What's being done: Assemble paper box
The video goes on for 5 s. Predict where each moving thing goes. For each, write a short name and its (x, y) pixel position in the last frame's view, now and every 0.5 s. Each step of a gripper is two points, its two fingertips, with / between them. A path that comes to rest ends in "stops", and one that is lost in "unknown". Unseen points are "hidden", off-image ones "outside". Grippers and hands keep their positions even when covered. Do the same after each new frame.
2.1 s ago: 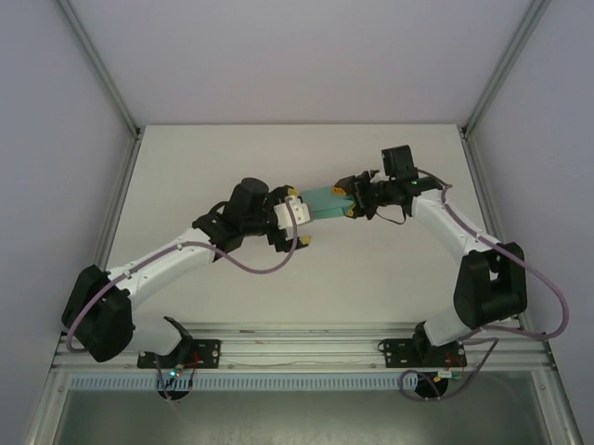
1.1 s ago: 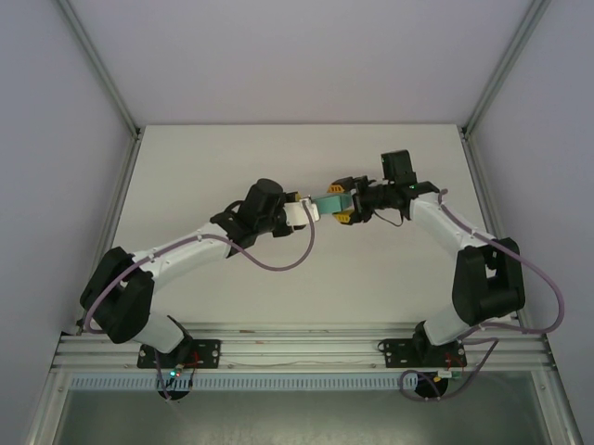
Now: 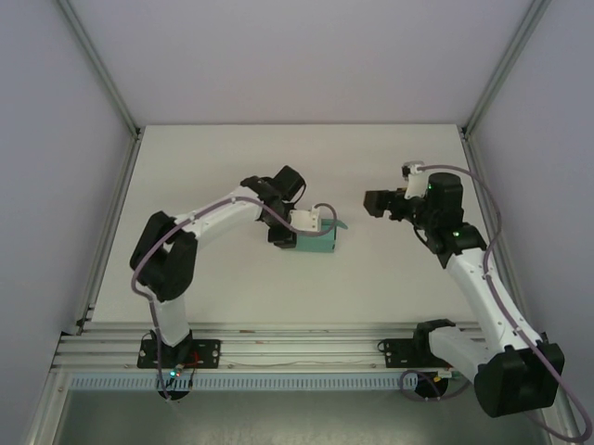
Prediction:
robot's left gripper: (296, 229)/(295, 242) (296, 226)/(296, 241) (297, 226)/(297, 243) (297, 225)/(298, 242) (298, 225)/(299, 241) (298, 224)/(300, 240) (297, 208)/(306, 237) (274, 208)/(287, 225) (274, 213)/(279, 219) (278, 217)/(279, 217) (282, 217)/(283, 218)
robot's right gripper: (364, 197)/(391, 186) (341, 225)/(356, 209) (335, 218)/(336, 215) (329, 218)/(329, 218) (329, 217)/(329, 217) (329, 220)/(329, 220) stops

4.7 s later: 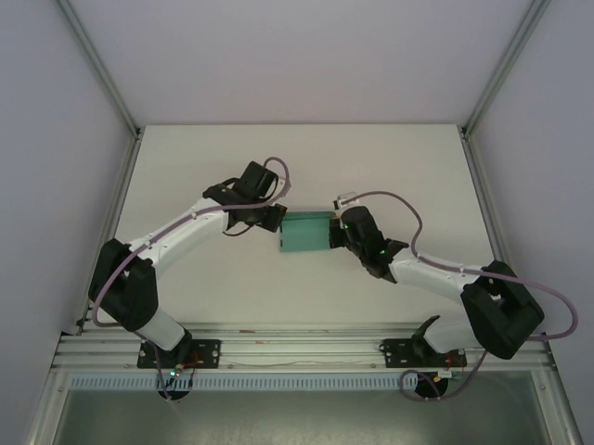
robot's left gripper: (282, 217)/(282, 217) (282, 219)/(282, 219) (282, 226)/(282, 226) (282, 228)/(283, 228) (284, 225)/(285, 225) (285, 225)/(286, 225) (271, 233)/(288, 234) (268, 223)/(297, 224) (284, 228)/(293, 227) (293, 223)/(294, 223) (282, 213)/(308, 213)
robot's right gripper: (329, 221)/(329, 221) (328, 225)/(329, 224) (328, 225)/(328, 225) (327, 226)/(332, 223) (322, 229)/(343, 219) (328, 206)/(345, 202) (329, 215)/(344, 213) (330, 216)/(343, 215) (330, 216)/(342, 216) (337, 216)/(337, 216) (333, 213)/(346, 213)

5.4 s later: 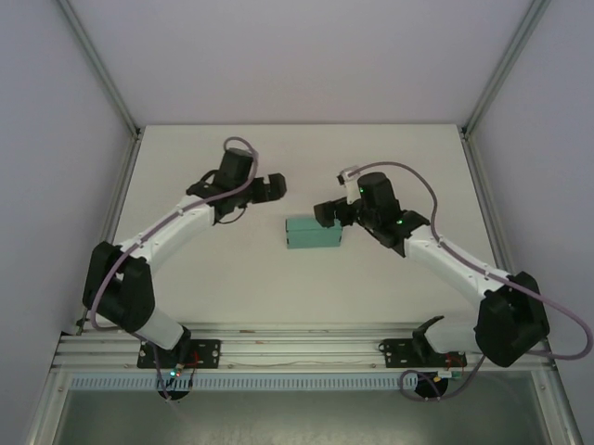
teal paper box: (314, 232) (314, 232) (314, 232) (314, 228) (315, 215) stops
robot's left gripper: (252, 187)/(283, 184) (203, 195)/(235, 187) (198, 202)/(231, 194) (198, 207)/(230, 199) (197, 208)/(230, 200) (199, 210)/(231, 202) (200, 209)/(232, 201) (181, 200)/(214, 190) (160, 218)/(194, 209) (160, 214)/(193, 206) (170, 202)/(203, 197)
robot's right gripper: (316, 211)/(342, 193) (318, 246)/(317, 211) (312, 248)/(306, 221) (312, 240)/(310, 227) (314, 218)/(314, 203) (318, 225)/(315, 195) (325, 244)/(326, 212) (337, 207)/(360, 178) (393, 195)/(426, 196) (391, 200)/(423, 199) (398, 205)/(429, 207)

